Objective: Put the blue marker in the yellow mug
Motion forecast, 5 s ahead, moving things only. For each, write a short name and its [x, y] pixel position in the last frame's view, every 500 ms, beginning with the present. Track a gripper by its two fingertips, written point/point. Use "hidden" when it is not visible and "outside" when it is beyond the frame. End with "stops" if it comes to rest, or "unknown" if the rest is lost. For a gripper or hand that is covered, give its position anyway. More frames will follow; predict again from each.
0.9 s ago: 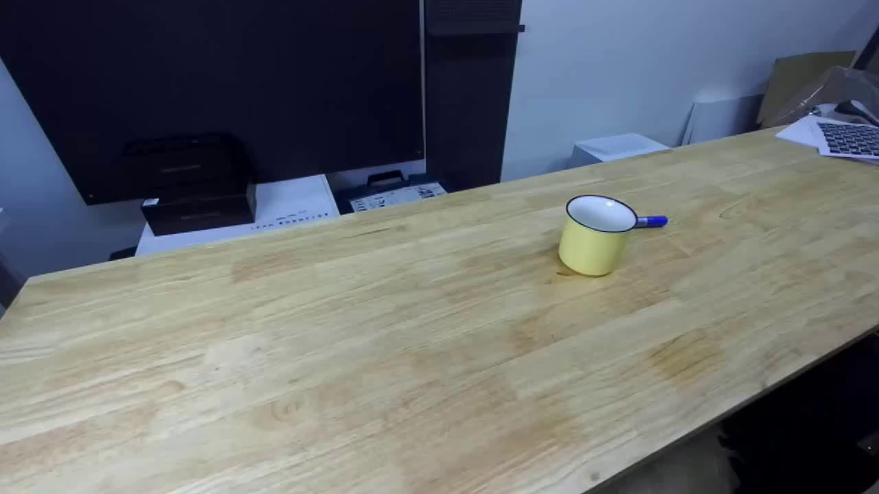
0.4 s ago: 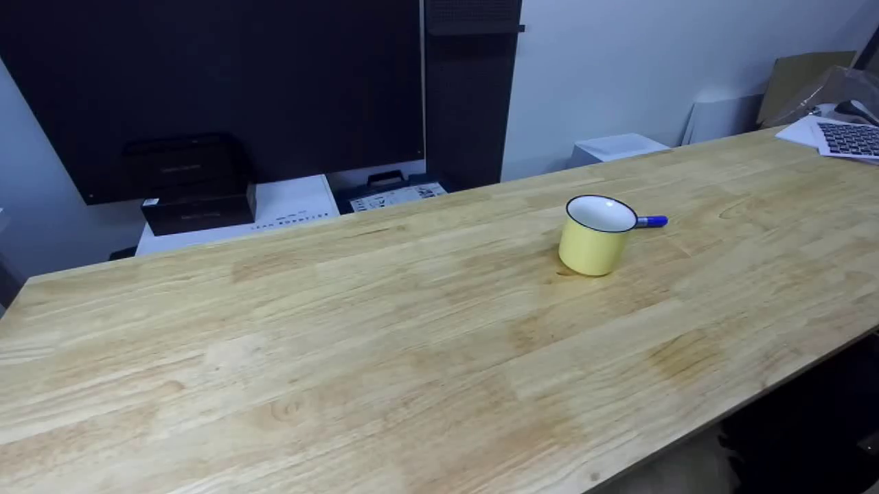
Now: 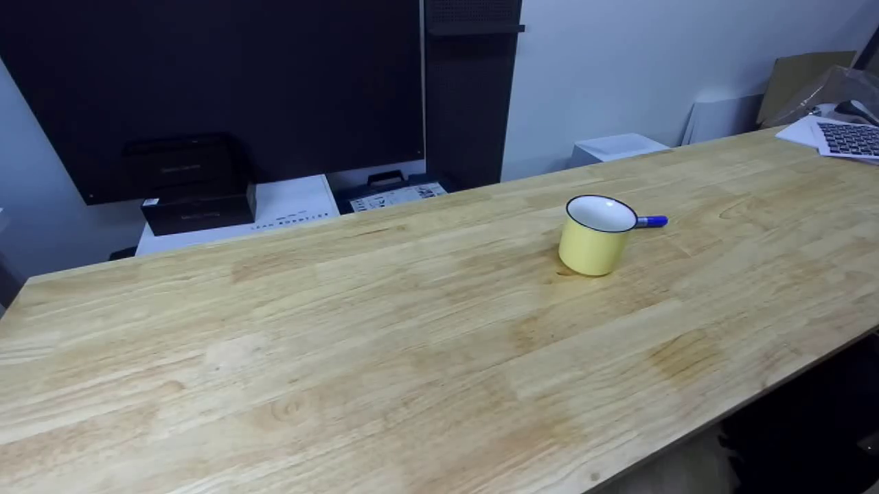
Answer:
gripper: outside outside outside outside outside outside outside/[814, 26] [753, 112]/[715, 133] [736, 119]/[709, 143] [671, 139]/[661, 167] [650, 152]/[658, 181]

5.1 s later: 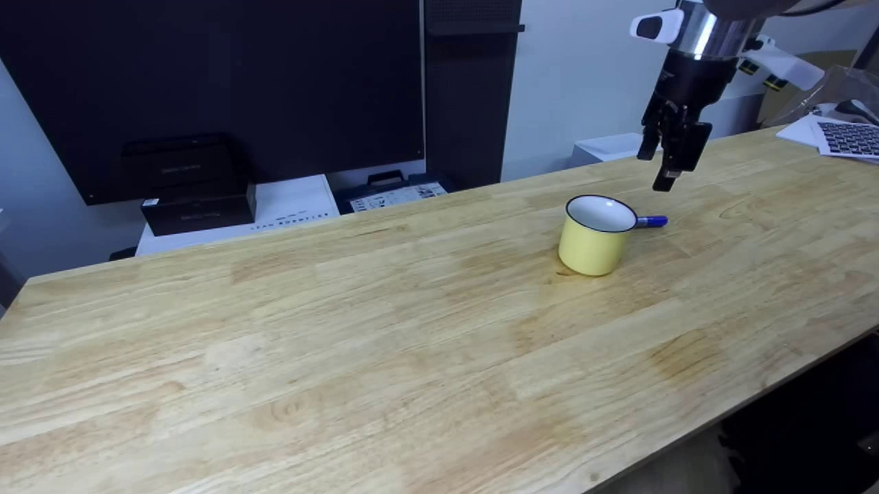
blue marker: [626, 222] [626, 222] [626, 222] [626, 222] [617, 217] [611, 212] [622, 183] [640, 144] [623, 167] [590, 223] [588, 226]
gripper: [645, 159]/[660, 188] [645, 165]/[665, 195] [660, 185]/[687, 212] [649, 203]/[676, 229] [622, 204]/[640, 223] [621, 210]/[626, 216] [616, 180]/[621, 186] [636, 139]/[641, 143] [648, 125]/[662, 133] [670, 186]/[673, 187] [624, 157]/[627, 163]

